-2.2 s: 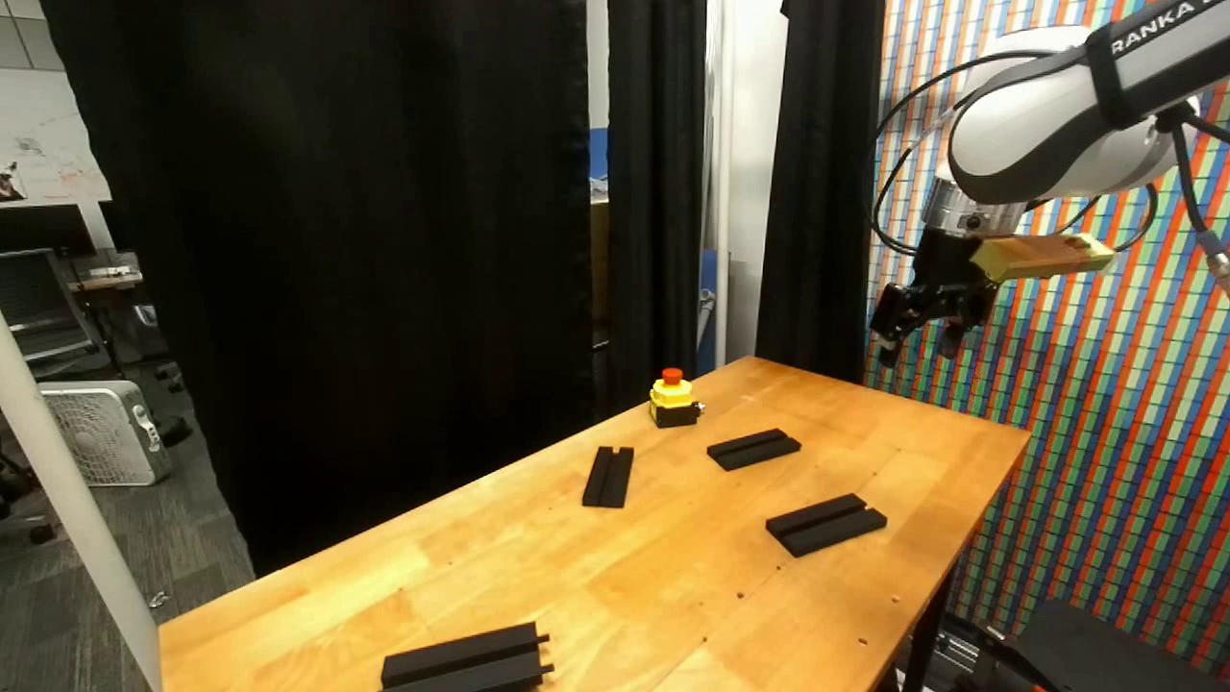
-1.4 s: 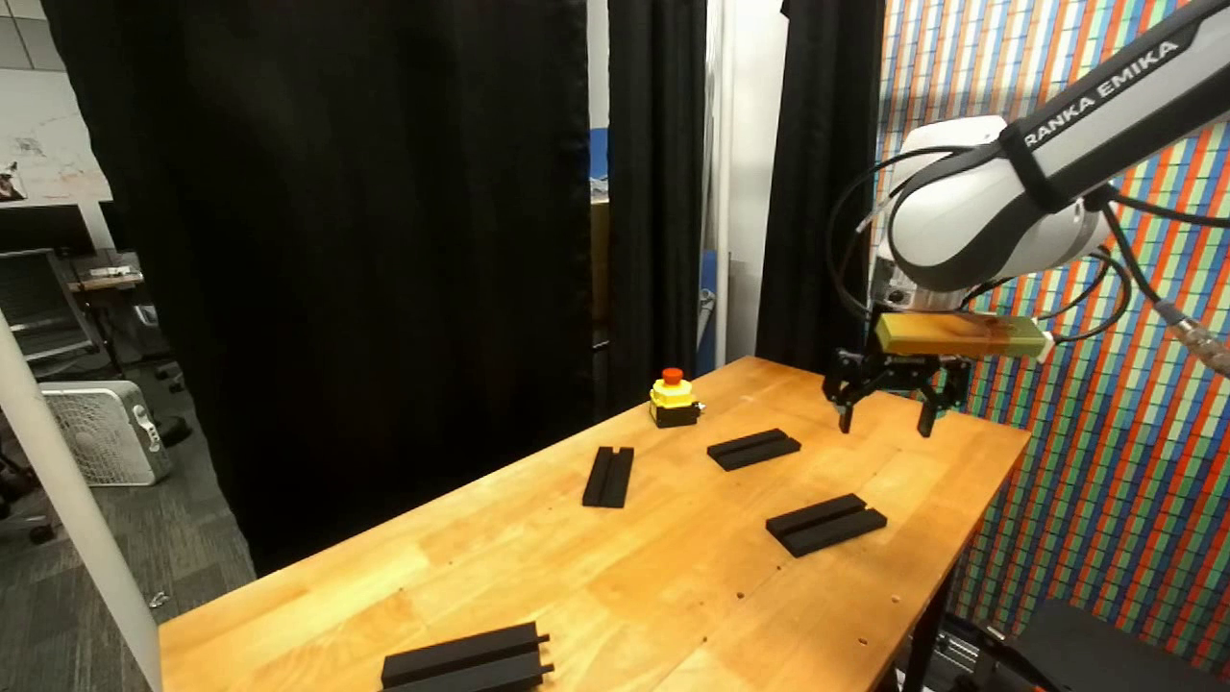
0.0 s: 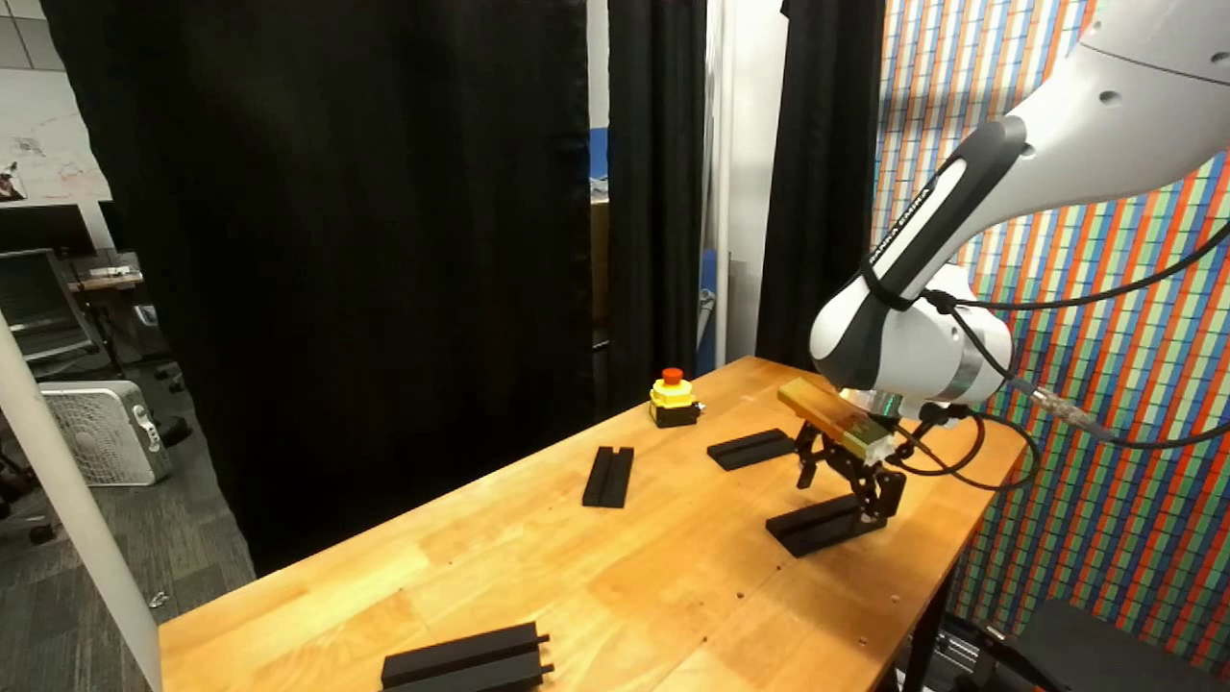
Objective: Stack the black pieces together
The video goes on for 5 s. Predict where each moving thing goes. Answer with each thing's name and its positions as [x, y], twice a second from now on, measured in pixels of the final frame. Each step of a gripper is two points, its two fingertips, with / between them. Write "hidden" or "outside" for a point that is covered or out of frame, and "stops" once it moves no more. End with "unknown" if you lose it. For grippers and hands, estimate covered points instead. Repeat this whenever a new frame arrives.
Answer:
black grooved piece: [826, 525] [826, 525] [822, 520] [815, 509] [794, 451] [772, 408] [757, 421] [751, 433] stops
gripper: [855, 529]/[806, 489] [855, 549]/[805, 510] [842, 539]/[803, 511] [839, 526]/[799, 502] [818, 460]/[780, 443] [795, 420]/[761, 404] [778, 434]/[748, 418] [770, 446]/[741, 429] stops

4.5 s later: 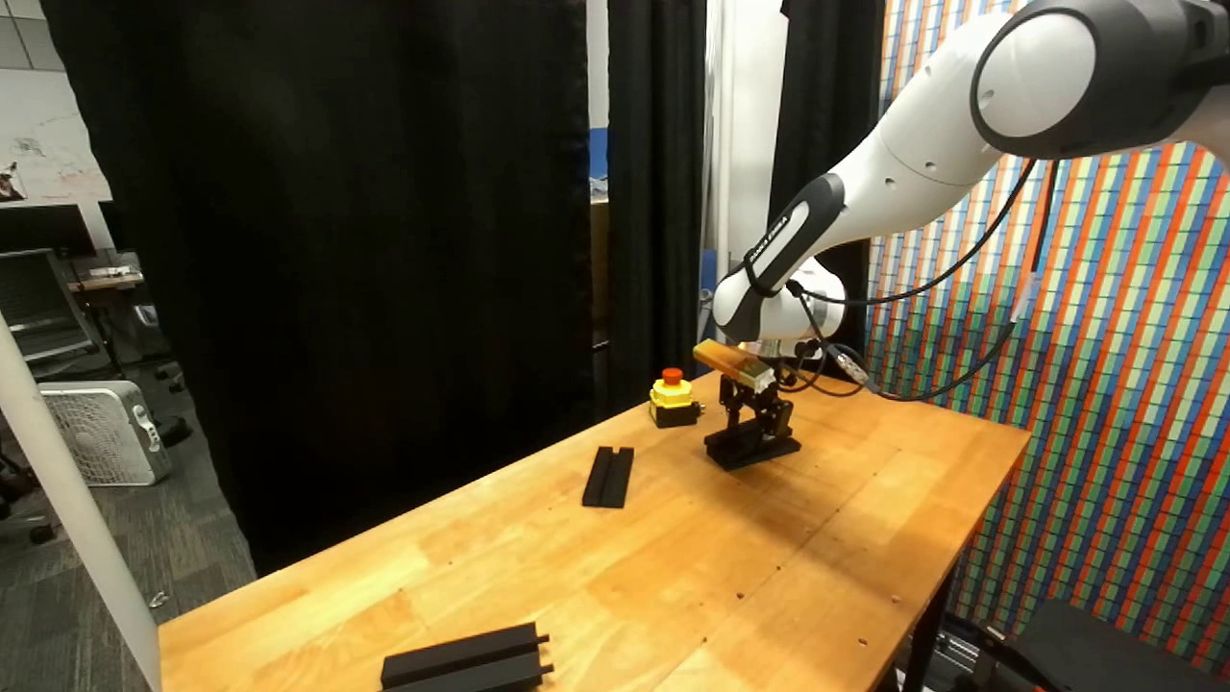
gripper: [763, 449]/[736, 432] [763, 450]/[737, 433] [763, 450]/[739, 433] [763, 451]/[740, 434] [764, 453]/[741, 435] [767, 458]/[744, 440] [771, 464]/[746, 446] stops

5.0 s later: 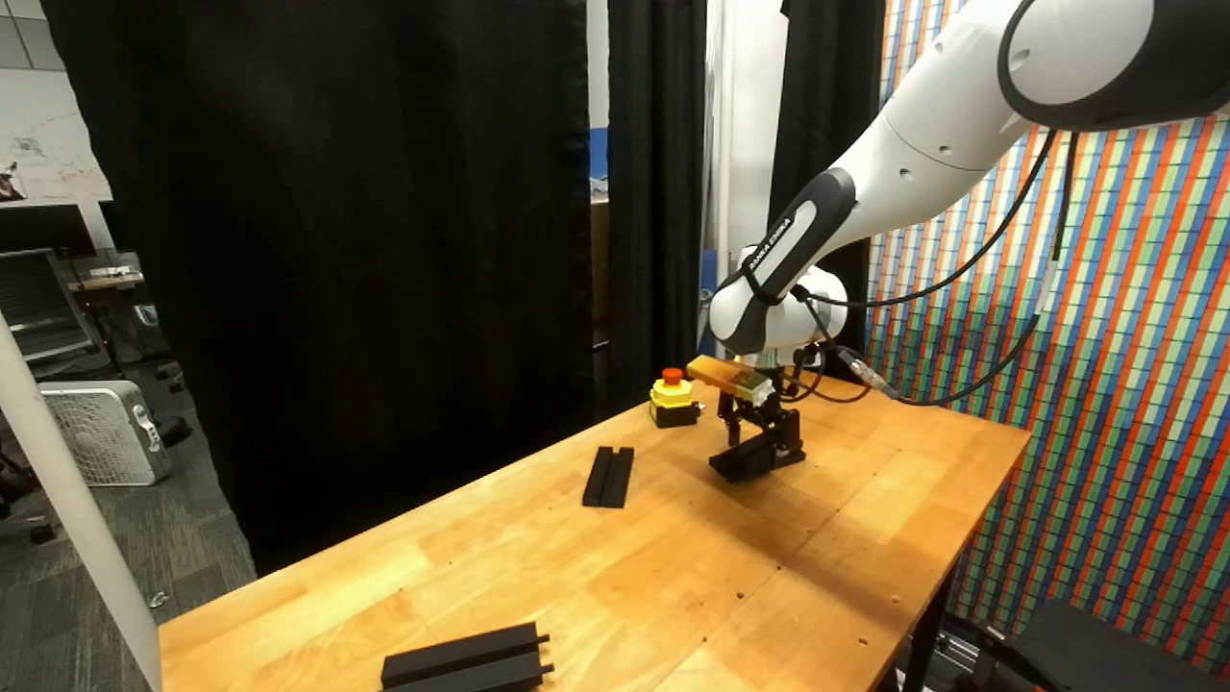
black grooved piece: [751, 454] [751, 454] [751, 454] [751, 454] [751, 454] [751, 450] [736, 459] [710, 482] [688, 506] [683, 518] [687, 518]
black grooved piece: [759, 459] [759, 459] [759, 459] [759, 459] [759, 459] [756, 459] [740, 469] [713, 491] [690, 516] [685, 527] [688, 528]
gripper: [778, 466]/[738, 446] [775, 463]/[737, 441] [775, 467]/[738, 445] [777, 473]/[740, 451] [777, 474]/[741, 452] [769, 470]/[742, 453] [760, 474]/[729, 458] [728, 499]/[693, 485] [715, 520]/[675, 506] [710, 529]/[669, 516] [720, 543]/[664, 527]

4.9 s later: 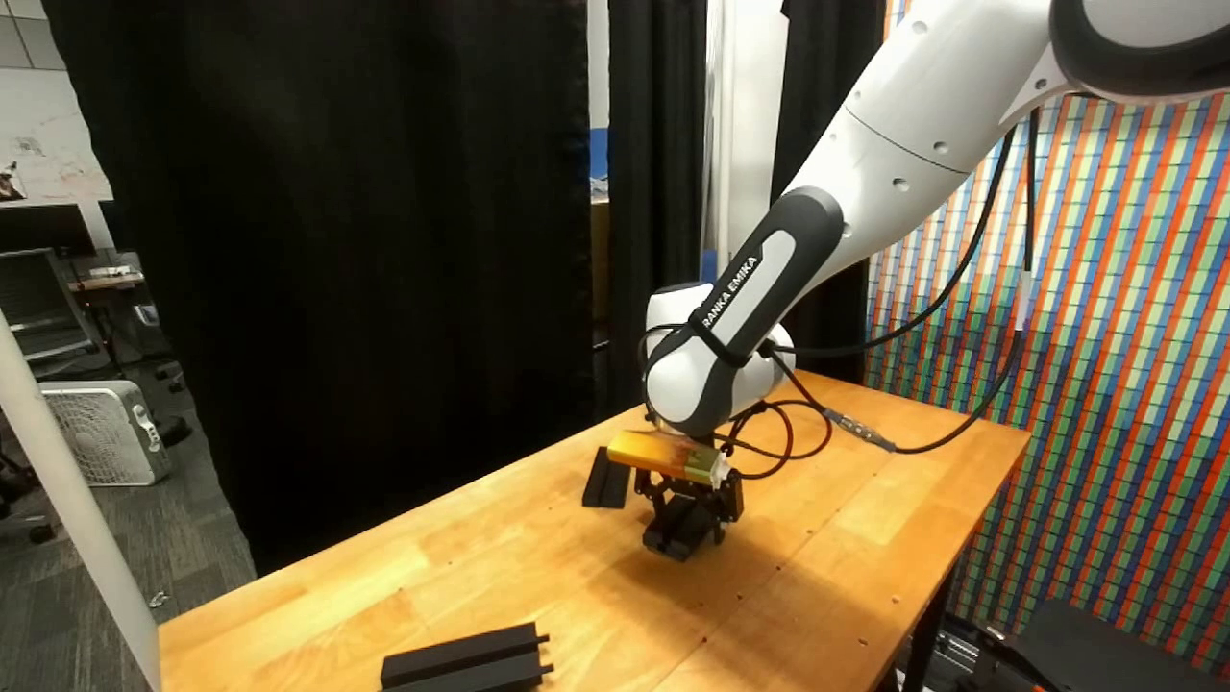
gripper: [719, 538]/[665, 523] [724, 542]/[664, 531] [721, 483]/[656, 487] [674, 421]/[616, 429] [655, 447]/[602, 449] [649, 455]/[597, 459] [642, 462]/[590, 463] [642, 475]/[590, 475] [632, 478]/[594, 478] [634, 474]/[597, 474] [643, 460]/[604, 458]

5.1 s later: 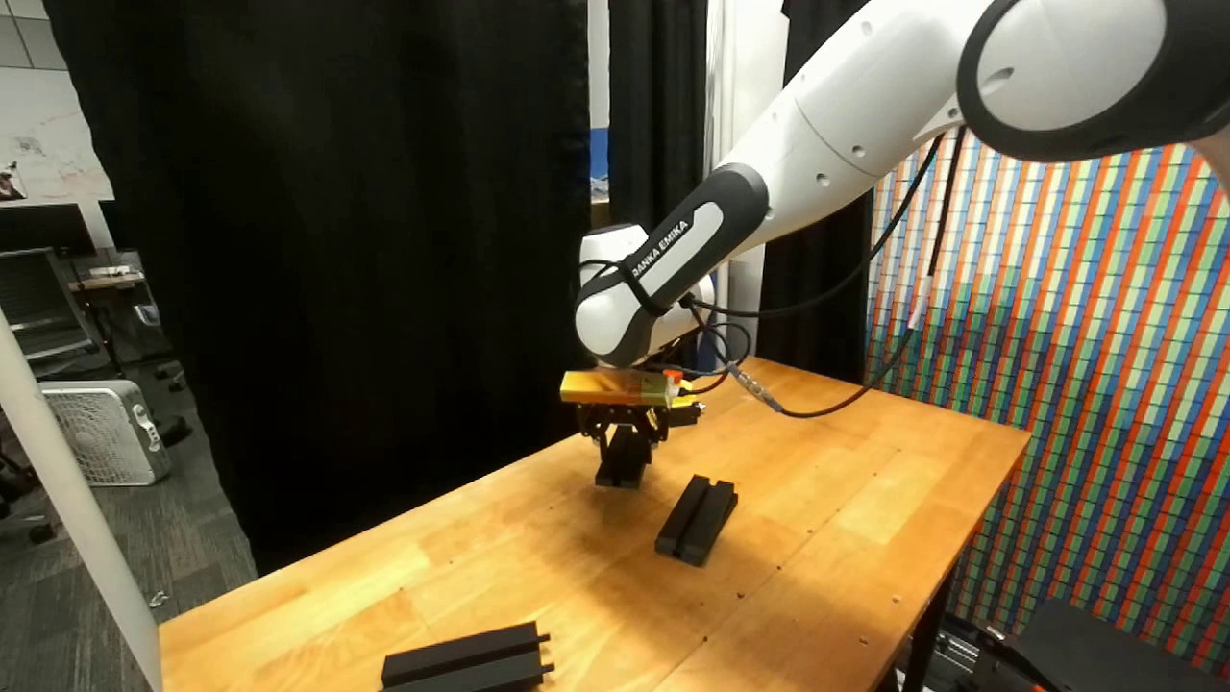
black grooved piece: [625, 456] [666, 475] [691, 499] stops
gripper: [650, 459]/[610, 457] [692, 478]/[649, 475] [720, 503]/[675, 499] [727, 511]/[682, 506] [723, 507]/[678, 501] [723, 507]/[678, 501] [729, 506]/[669, 496] [712, 507]/[650, 497] [663, 552]/[592, 542] [600, 585]/[533, 558] [547, 643]/[501, 597]

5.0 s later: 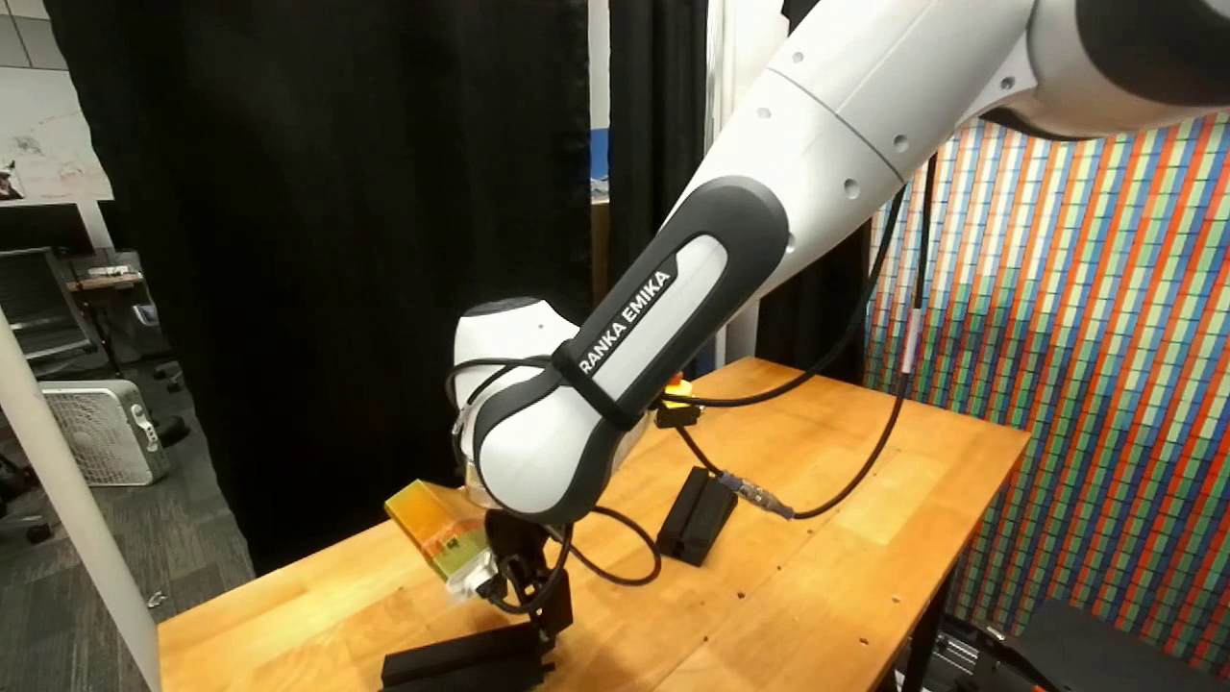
black grooved piece with pegs: [463, 667] [436, 665] [438, 661] [438, 661] [438, 661] [438, 661] [438, 661] [438, 661] [438, 660] [438, 658] [434, 651]
gripper: [547, 643]/[501, 597] [501, 679]/[474, 616] outside/[421, 647] [406, 690]/[409, 604] [452, 597]/[460, 530] [473, 609]/[487, 544] [445, 653]/[462, 579] [410, 690]/[433, 606] outside/[433, 618] [432, 688]/[458, 610] [440, 675]/[460, 619]

